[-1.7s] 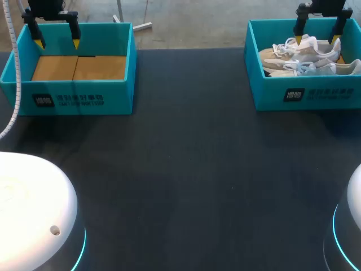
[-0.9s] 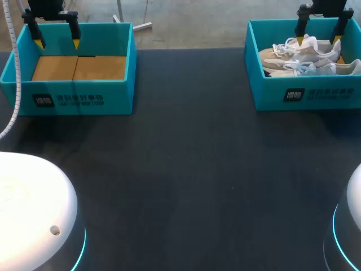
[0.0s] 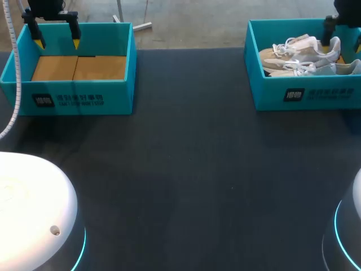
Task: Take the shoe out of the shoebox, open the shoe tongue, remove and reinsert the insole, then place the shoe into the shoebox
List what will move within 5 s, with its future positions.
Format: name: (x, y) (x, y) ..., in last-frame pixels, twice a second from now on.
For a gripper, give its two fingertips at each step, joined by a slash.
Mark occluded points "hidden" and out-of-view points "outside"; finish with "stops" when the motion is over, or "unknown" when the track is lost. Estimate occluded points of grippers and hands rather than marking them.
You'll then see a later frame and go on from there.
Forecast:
robot's right gripper: (326, 54)/(354, 52) (335, 58)/outside (343, 60)/outside (347, 63)/outside (346, 67)/outside (348, 69)/outside (346, 73)/outside (345, 76)/outside (347, 79)/outside (351, 80)/(358, 80) (343, 80)/outside

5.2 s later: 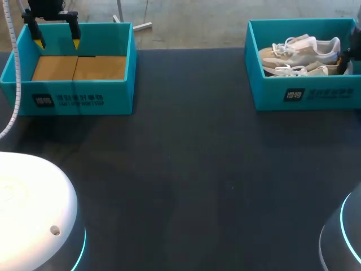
beige sneaker with white laces: (307, 80) (307, 80) (308, 79) (314, 70) (320, 58) (324, 42) (325, 32) (315, 41) (305, 51) (291, 65) (264, 99)
robot's right gripper: (341, 80)/outside (339, 82)/(356, 82) (346, 82)/(351, 83) (353, 74)/(358, 74) outside outside outside outside (352, 58)/(358, 58) (350, 59)/(355, 60) (316, 98)/(321, 98)

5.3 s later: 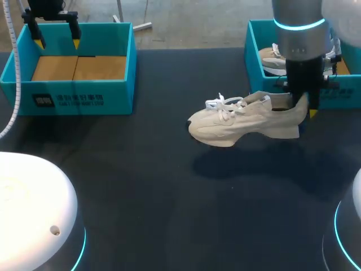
beige sneaker with white laces: (247, 119) (246, 120) (228, 149) (209, 178) (199, 186) (193, 192) (187, 195) (184, 196) stops
robot's right gripper: (304, 116)/(309, 116) (303, 118)/(308, 118) (274, 146)/(279, 146) (264, 166)/(269, 167) (254, 176)/(259, 177) (249, 184)/(254, 185) (242, 183)/(247, 183) (238, 187)/(242, 187) (232, 188)/(246, 189) (221, 181)/(253, 185) (231, 167)/(265, 168)

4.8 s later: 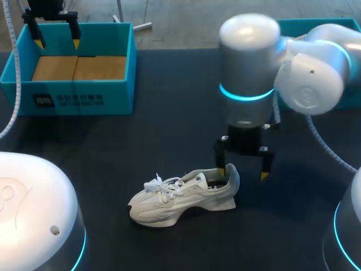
robot's right gripper: (226, 173)/(259, 176) (240, 158)/(272, 154) (253, 153)/(280, 147) (254, 150)/(277, 145) (275, 155)/(286, 143) (285, 166)/(286, 145) (289, 179)/(286, 154) (292, 184)/(288, 160) (287, 187)/(283, 162) (281, 196)/(278, 170) (269, 196)/(265, 170)

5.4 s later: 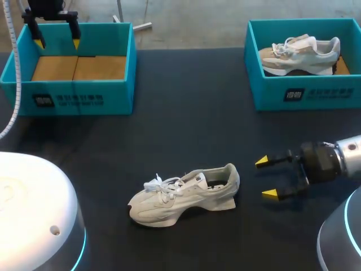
beige sneaker with white laces: (183, 197) (183, 197) (183, 197) (183, 197) (183, 197) (183, 197) (183, 197) (183, 197) (182, 194) (182, 190) (182, 189)
robot's right gripper: (262, 194)/(257, 168) (251, 194)/(244, 169) (243, 196)/(235, 170) (237, 197)/(228, 171) (230, 197)/(222, 172) (226, 201)/(219, 175) (222, 203)/(215, 176) (219, 203)/(213, 177) (216, 200)/(213, 178) stops

